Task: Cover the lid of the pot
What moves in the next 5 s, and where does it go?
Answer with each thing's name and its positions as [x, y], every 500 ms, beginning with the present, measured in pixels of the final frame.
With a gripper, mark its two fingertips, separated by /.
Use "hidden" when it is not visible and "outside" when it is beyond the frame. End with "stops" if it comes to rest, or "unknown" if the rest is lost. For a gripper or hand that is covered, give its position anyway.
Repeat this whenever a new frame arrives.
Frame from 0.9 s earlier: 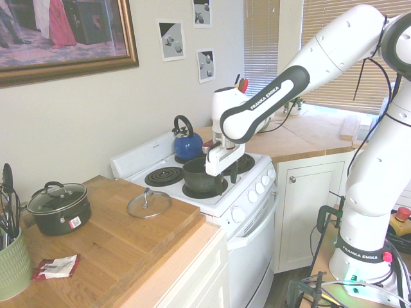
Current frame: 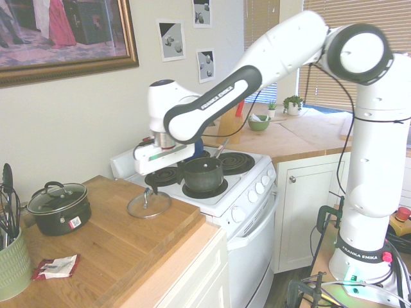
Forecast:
glass lid with metal handle: [149, 204] [149, 204] [149, 204] [149, 204] [149, 204] [148, 204] [145, 189] [157, 166] [188, 162] [197, 162] [200, 162]
robot gripper: [156, 194]/[179, 184] [138, 197]/[163, 192] [132, 197]/[158, 194] [135, 197]/[155, 195] [140, 197]/[152, 196] [143, 197]/[149, 196] [141, 182]/[146, 181] [154, 159]/[158, 158] [184, 154]/[188, 154] [193, 155]/[198, 155] [198, 156]/[202, 156]

